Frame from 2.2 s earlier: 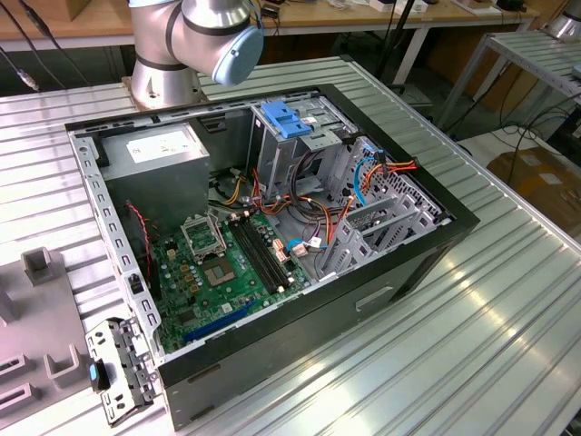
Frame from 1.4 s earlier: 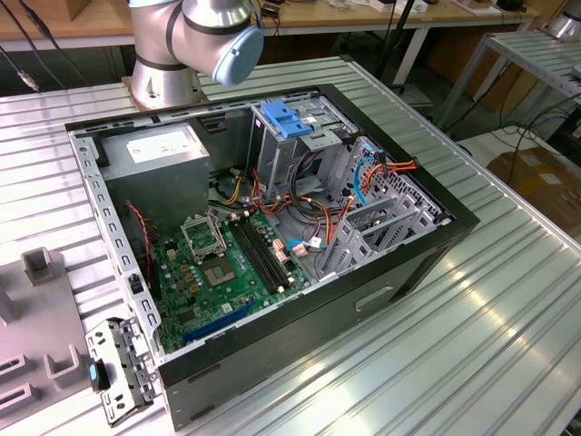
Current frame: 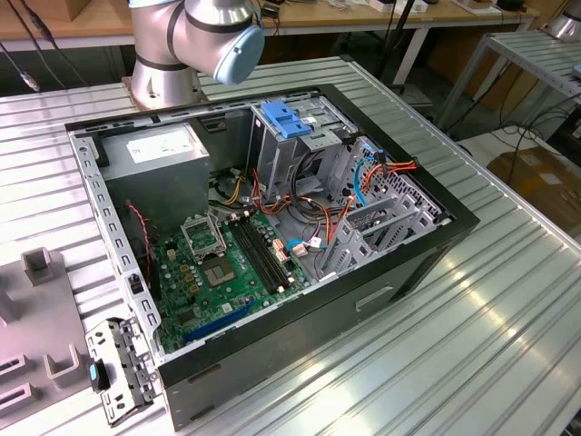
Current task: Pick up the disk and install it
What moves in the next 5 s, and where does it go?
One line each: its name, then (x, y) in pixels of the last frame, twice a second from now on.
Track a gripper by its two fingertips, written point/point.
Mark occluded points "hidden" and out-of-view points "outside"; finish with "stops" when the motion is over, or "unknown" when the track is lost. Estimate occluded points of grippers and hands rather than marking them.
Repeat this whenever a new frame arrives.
hard disk in blue caddy: hidden hidden hidden hidden hidden hidden (4, 129) (8, 116) (13, 98) (18, 86) (22, 81)

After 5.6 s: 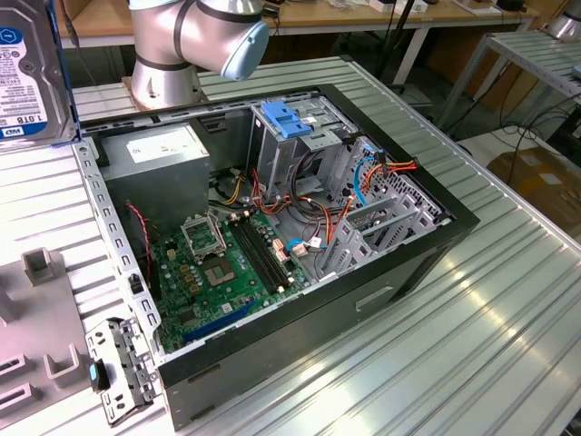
hard disk in blue caddy: (27, 76) (34, 75) (45, 73) (57, 72) (78, 70) (92, 68) (116, 65) (141, 64) (159, 66) (176, 67) (194, 69)
gripper: outside outside outside outside/(2, 48) (30, 28)/(37, 45) (52, 27)/(59, 43) (79, 25)/(88, 41) (101, 23)/(111, 39) (131, 24)/(141, 39) (142, 33)/(152, 48) (165, 38)/(176, 54)

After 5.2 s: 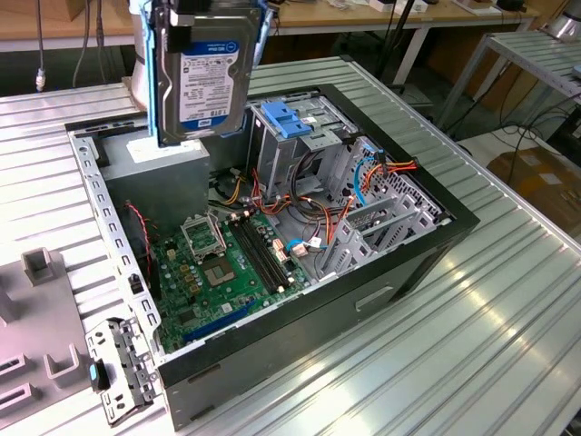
hard disk in blue caddy: (202, 70) (216, 71) (217, 71) (217, 71) (219, 73) (222, 76) (226, 81) (231, 89) (237, 96) (243, 104) (249, 112)
gripper: (175, 39)/(187, 54) (185, 39)/(197, 54) (185, 39)/(197, 54) (186, 40)/(198, 55) (187, 41)/(199, 57) (190, 44)/(202, 60) (193, 49)/(206, 65) (200, 57)/(213, 74) (205, 64)/(219, 81) (212, 73)/(226, 90) (219, 82)/(234, 100)

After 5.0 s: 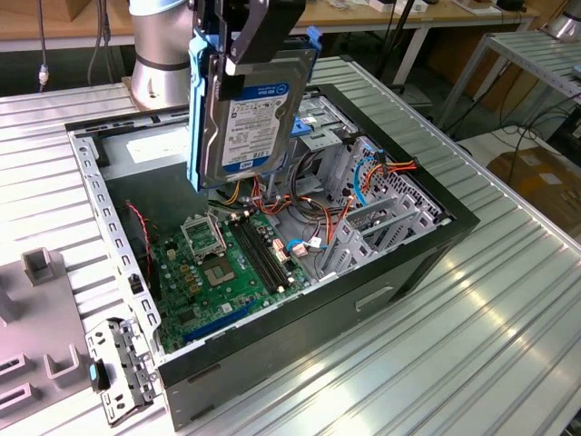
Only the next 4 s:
hard disk in blue caddy: (249, 112) (258, 120) (267, 128) (278, 134) (290, 137) (302, 141) (314, 145) (328, 147) (344, 150)
gripper: (219, 82)/(234, 100) (227, 92)/(242, 111) (238, 103)/(254, 123) (260, 104)/(277, 124) (276, 102)/(293, 121) (283, 103)/(300, 122) (293, 116)/(311, 136) (306, 127)/(324, 147) (328, 124)/(347, 143)

